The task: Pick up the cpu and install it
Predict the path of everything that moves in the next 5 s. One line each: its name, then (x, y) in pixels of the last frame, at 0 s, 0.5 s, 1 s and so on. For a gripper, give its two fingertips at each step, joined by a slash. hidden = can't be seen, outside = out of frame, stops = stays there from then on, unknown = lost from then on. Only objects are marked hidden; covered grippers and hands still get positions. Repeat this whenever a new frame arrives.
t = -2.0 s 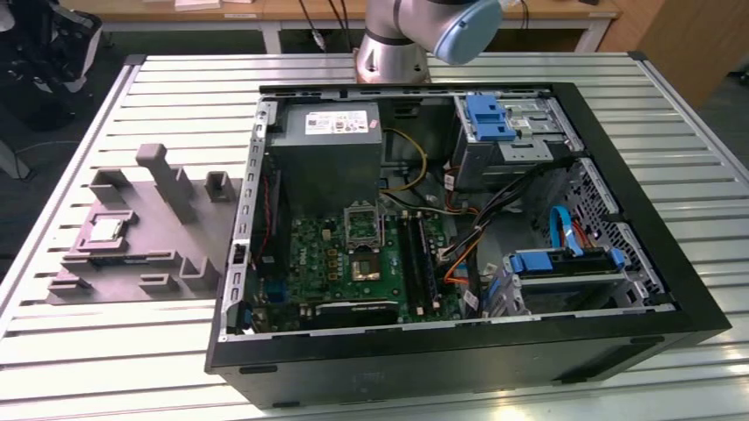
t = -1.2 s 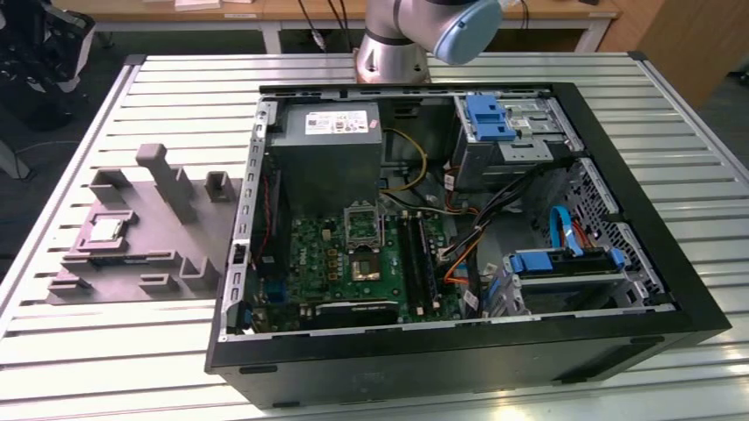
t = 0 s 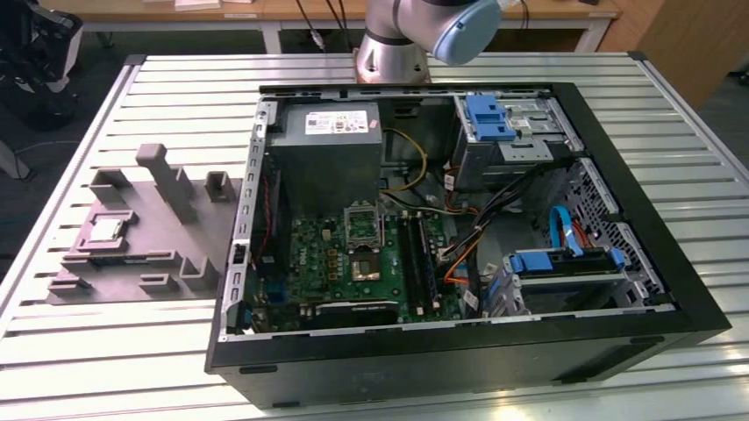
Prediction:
gripper: (69, 121)/(68, 121) (65, 121)/(64, 121) (60, 121)/(60, 121) (56, 122)/(56, 122) (52, 122)/(51, 122) stops

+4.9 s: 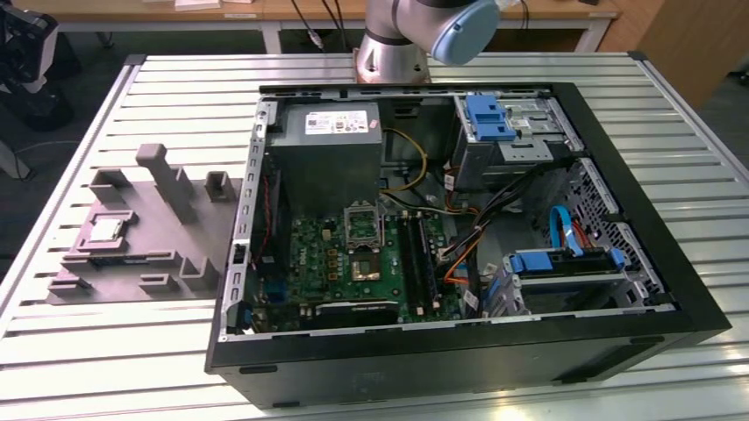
gripper: (48, 122)/(48, 122) (48, 122)/(47, 122) (48, 122)/(47, 122) (49, 122)/(46, 122) (59, 122)/(35, 123) (66, 120)/(25, 121) (69, 120)/(21, 121) (69, 120)/(21, 121) (69, 120)/(21, 121) (68, 120)/(20, 121) (61, 122)/(14, 123)

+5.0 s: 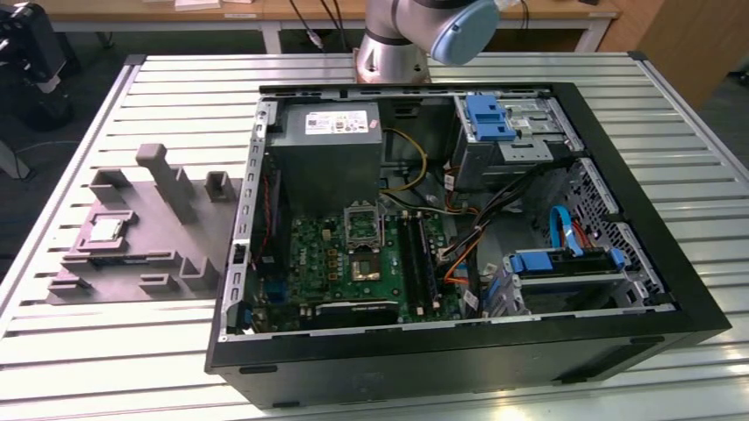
gripper: (61, 122)/(14, 123) (63, 125)/(15, 128) (65, 128)/(17, 131) (66, 131)/(18, 134) (67, 133)/(20, 136) (69, 136)/(22, 139) (72, 139)/(25, 142) stops

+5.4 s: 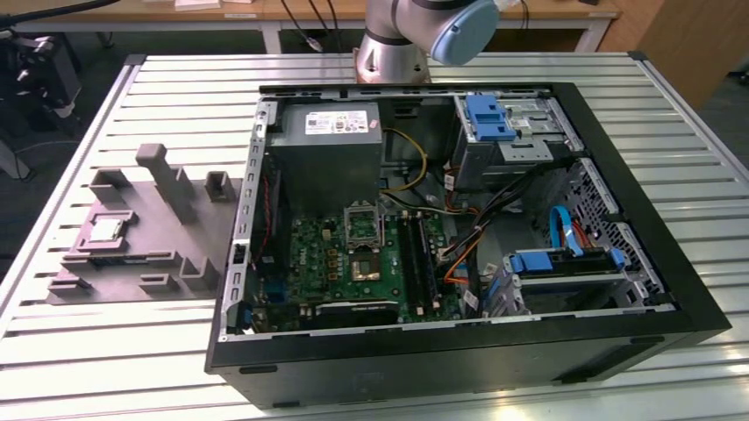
gripper: (76, 144)/(30, 146) (76, 144)/(30, 147) (76, 144)/(30, 147) (76, 148)/(30, 152) (75, 152)/(30, 156) (78, 158)/(33, 161) (81, 164)/(37, 167) (84, 169)/(41, 172) stops

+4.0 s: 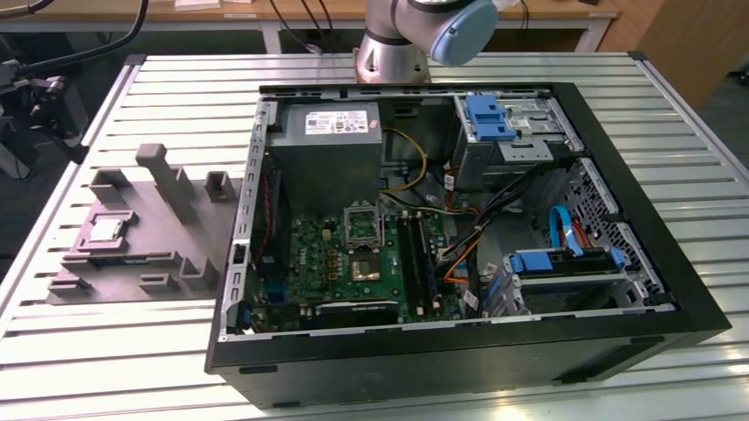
gripper: (84, 170)/(41, 173) (85, 171)/(42, 174) (86, 173)/(44, 176) (88, 174)/(45, 178) (89, 176)/(46, 179) (89, 177)/(47, 180) (90, 177)/(47, 180) (92, 179)/(50, 182) (93, 183)/(51, 186) (95, 187)/(54, 190) (98, 191)/(57, 194)

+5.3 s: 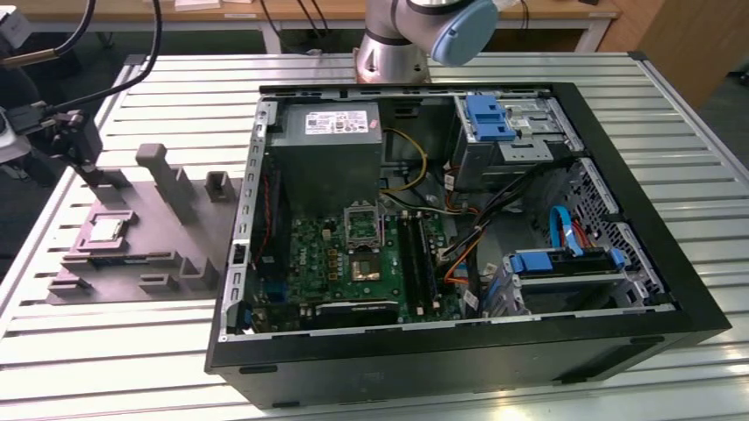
gripper: (100, 193)/(59, 196) (102, 196)/(62, 199) (103, 197)/(63, 200) (104, 198)/(64, 201) (104, 198)/(64, 201) (105, 199)/(65, 202) (106, 202)/(67, 205) (107, 207)/(68, 210) (109, 211)/(70, 214) (111, 215)/(73, 217) (114, 220)/(77, 222)

